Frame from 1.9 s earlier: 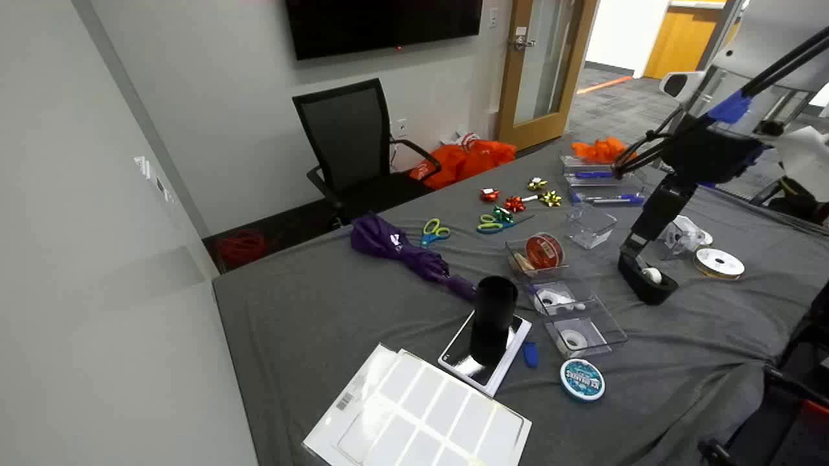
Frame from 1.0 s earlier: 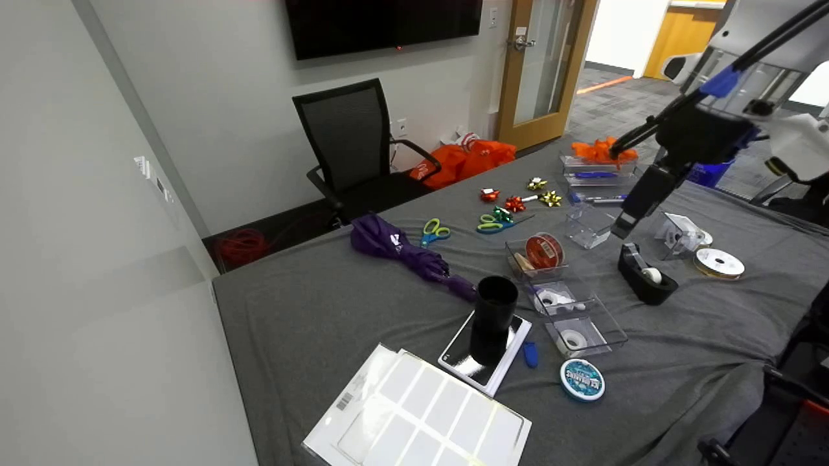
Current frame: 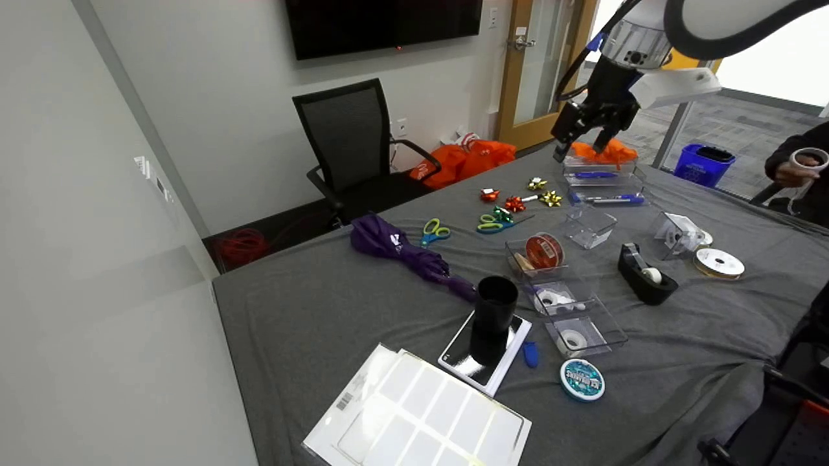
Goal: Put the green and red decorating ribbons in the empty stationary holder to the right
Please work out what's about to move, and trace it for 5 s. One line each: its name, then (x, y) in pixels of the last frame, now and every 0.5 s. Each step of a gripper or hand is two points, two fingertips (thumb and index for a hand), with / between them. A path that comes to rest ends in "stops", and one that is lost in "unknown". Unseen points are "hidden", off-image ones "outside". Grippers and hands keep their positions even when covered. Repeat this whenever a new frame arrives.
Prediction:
human hand: (797, 163)/(806, 181) outside outside (822, 176)/(826, 187) (816, 194)/(821, 207) (813, 205)/(815, 216) outside outside outside outside outside
gripper: (595, 149)/(559, 157) (597, 144)/(562, 155) (597, 136)/(563, 146) (572, 132)/(540, 135) (545, 147)/(516, 150) (527, 150)/(501, 154) (525, 151)/(500, 155) (524, 171)/(499, 177) (516, 198)/(492, 204) (518, 204)/(494, 210) (519, 209)/(498, 215)

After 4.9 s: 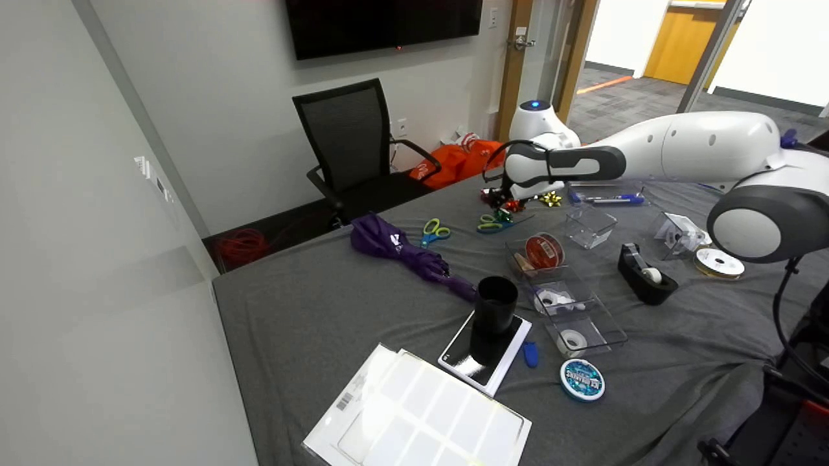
green ribbon bow: (503, 215) (503, 214) (504, 211) (515, 193) (536, 177) (565, 176) (588, 200) (591, 212) (592, 221) (592, 229) (592, 229)
gripper: (519, 209)/(497, 214) (514, 214)/(505, 216) (509, 210)/(509, 211) (517, 196)/(517, 196) (548, 174)/(548, 175) (578, 169)/(578, 170) (599, 192)/(599, 192) (601, 210)/(599, 213) (577, 194)/(567, 206) (552, 183)/(533, 194) (544, 197)/(524, 208)

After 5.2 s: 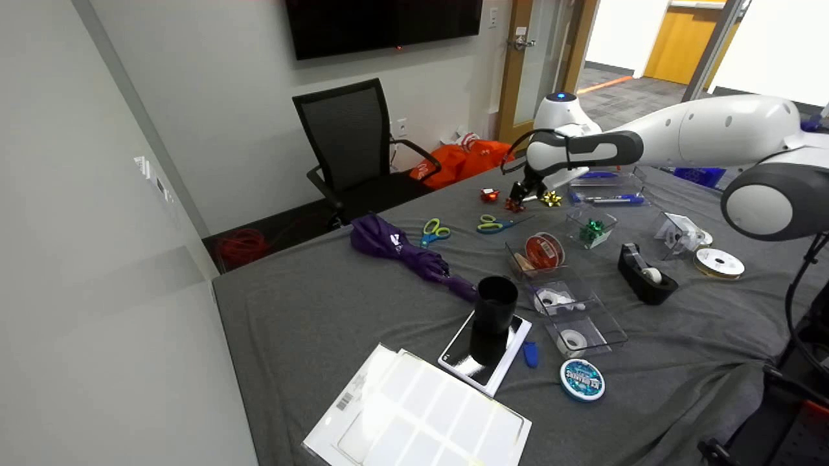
gripper: (538, 197)/(518, 208) (533, 196)/(513, 206) (531, 197)/(511, 208) (533, 199)/(511, 208) (533, 200)/(511, 207) (527, 203)/(517, 206) (524, 204)/(523, 204) (521, 202)/(521, 202) (517, 199)/(516, 199) (523, 193)/(513, 196) (534, 188)/(515, 193)

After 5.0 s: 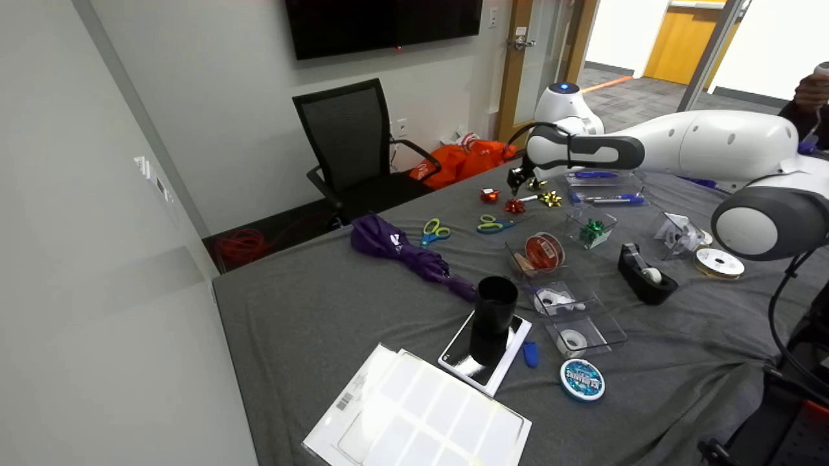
red ribbon bow: (516, 207) (516, 207) (516, 207) (516, 207) (516, 207) (516, 206) (516, 205) (513, 198) (517, 195) (518, 186) (518, 181)
human hand: (817, 75)/(825, 84) (806, 93)/(817, 105) (791, 106)/(802, 117) (781, 114)/(791, 124) outside outside (781, 102)/(794, 114) (817, 71)/(826, 82) outside outside outside
gripper: (534, 188)/(515, 193) (537, 190)/(514, 196) (535, 198)/(511, 202) (534, 202)/(511, 206) (526, 207)/(514, 208) (521, 208)/(521, 208) (522, 205)/(522, 205) (519, 199)/(519, 199) (523, 196)/(523, 196) (525, 187)/(525, 187) (526, 181)/(526, 181)

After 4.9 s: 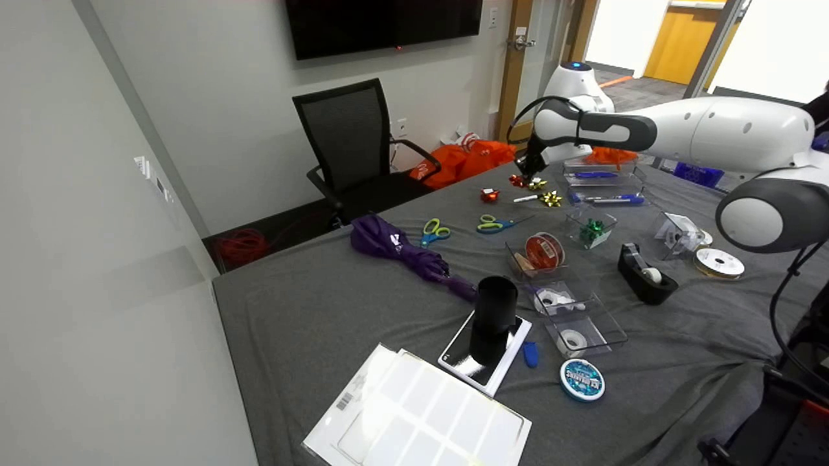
red ribbon bow: (518, 181) (518, 181) (516, 171) (534, 167) (561, 178) (573, 195) (579, 214) (585, 233) stops
gripper: (526, 182)/(526, 182) (526, 182)/(526, 182) (524, 172)/(524, 172) (541, 164)/(541, 164) (572, 173)/(572, 174) (586, 191)/(586, 191) (595, 205)/(595, 206) (599, 210)/(593, 214) (584, 193)/(570, 202) (569, 172)/(551, 181) (571, 149)/(553, 158)

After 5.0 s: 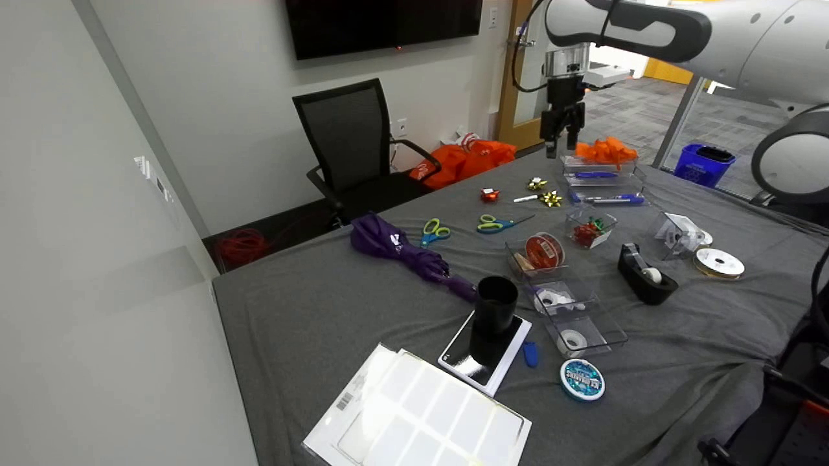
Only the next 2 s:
gripper: (571, 149)/(553, 158) (578, 143)/(561, 151) (573, 144)/(556, 152) (561, 157)/(539, 164) (595, 164)/(569, 174)

